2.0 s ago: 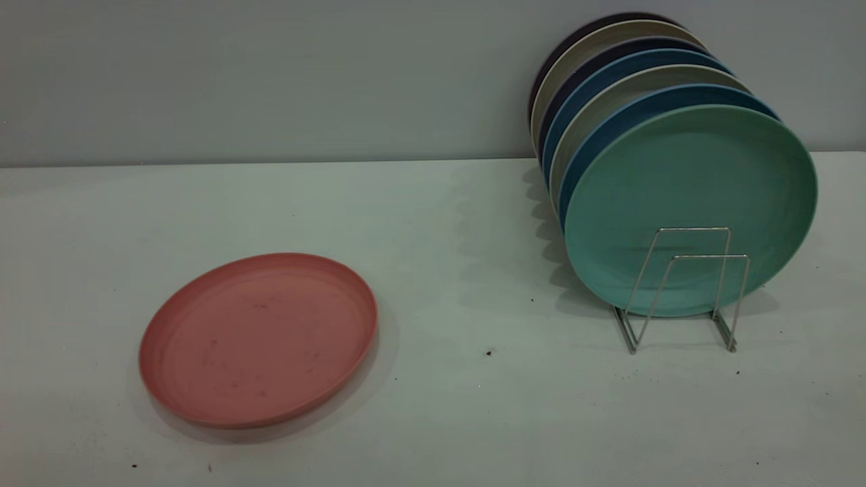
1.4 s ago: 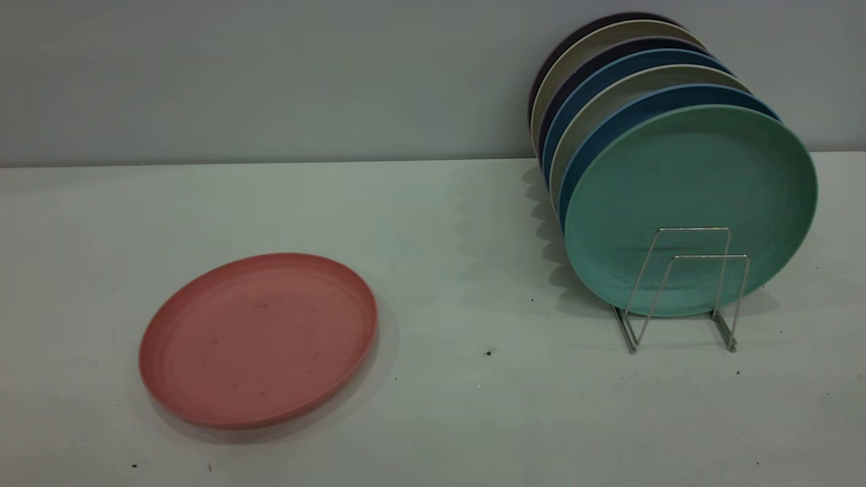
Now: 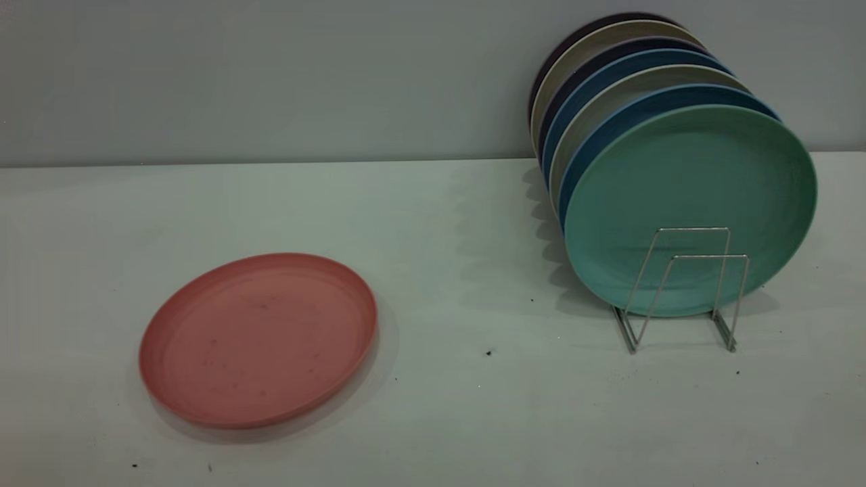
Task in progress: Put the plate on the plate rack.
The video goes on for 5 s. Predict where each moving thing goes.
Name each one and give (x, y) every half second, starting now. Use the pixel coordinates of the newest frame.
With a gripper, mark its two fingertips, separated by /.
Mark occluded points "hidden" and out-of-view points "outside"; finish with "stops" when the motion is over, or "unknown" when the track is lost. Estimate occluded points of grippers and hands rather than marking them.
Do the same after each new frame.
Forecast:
pink plate: (258, 340) (258, 340) (258, 340) (258, 340) (260, 339) (265, 338) (269, 337) (273, 335) (277, 333) (304, 271) (381, 230)
left gripper: outside outside (50, 265)/(18, 288) (129, 296)/(87, 318) (156, 306)/(119, 331) (174, 321)/(138, 344) (179, 328)/(148, 347) (178, 332)/(154, 344) (177, 335)/(160, 341) (208, 258)/(193, 265) (281, 209)/(269, 215)

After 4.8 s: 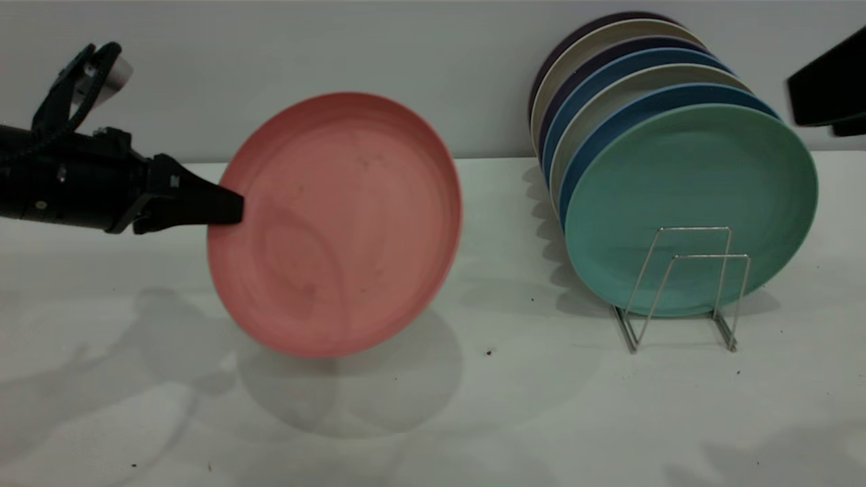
pink plate: (334, 225) (449, 237) (514, 231) (579, 225) (639, 233) (707, 257) (769, 232) (776, 145) (752, 102) (747, 105) (741, 116)
left gripper: (240, 208)/(227, 215) (342, 209)/(330, 215) (395, 197)/(382, 203) (448, 186)/(434, 192) (429, 168)/(416, 178) (329, 160)/(315, 175) (236, 171)/(218, 187) (233, 177)/(214, 194) stops
right gripper: (794, 101)/(835, 127) (707, 162)/(743, 183) (687, 180)/(713, 194) (666, 199)/(683, 206) (688, 213)/(700, 218) (746, 227)/(757, 233) (803, 187)/(814, 193) (809, 96)/(820, 103) (785, 49)/(796, 56) (777, 56)/(788, 62) (769, 70)/(780, 76)

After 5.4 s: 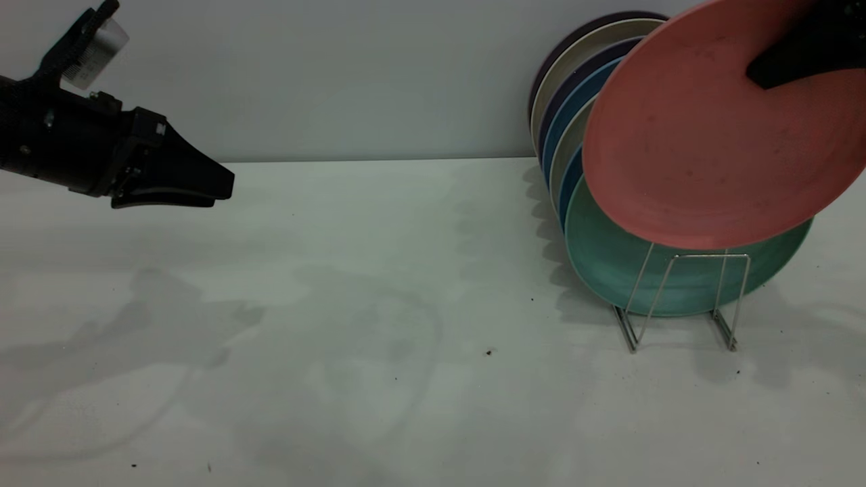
pink plate: (728, 120) (718, 162) (709, 204) (702, 238) stops
left gripper: (230, 184)/(211, 200) (230, 184)/(211, 201) (230, 184)/(211, 201) (215, 193)/(194, 209) (141, 236)/(108, 249) outside outside outside outside outside outside
right gripper: (754, 74)/(765, 80) (750, 78)/(761, 92) (747, 82)/(757, 104) (745, 86)/(757, 112) (746, 89)/(772, 107) outside outside outside outside outside outside

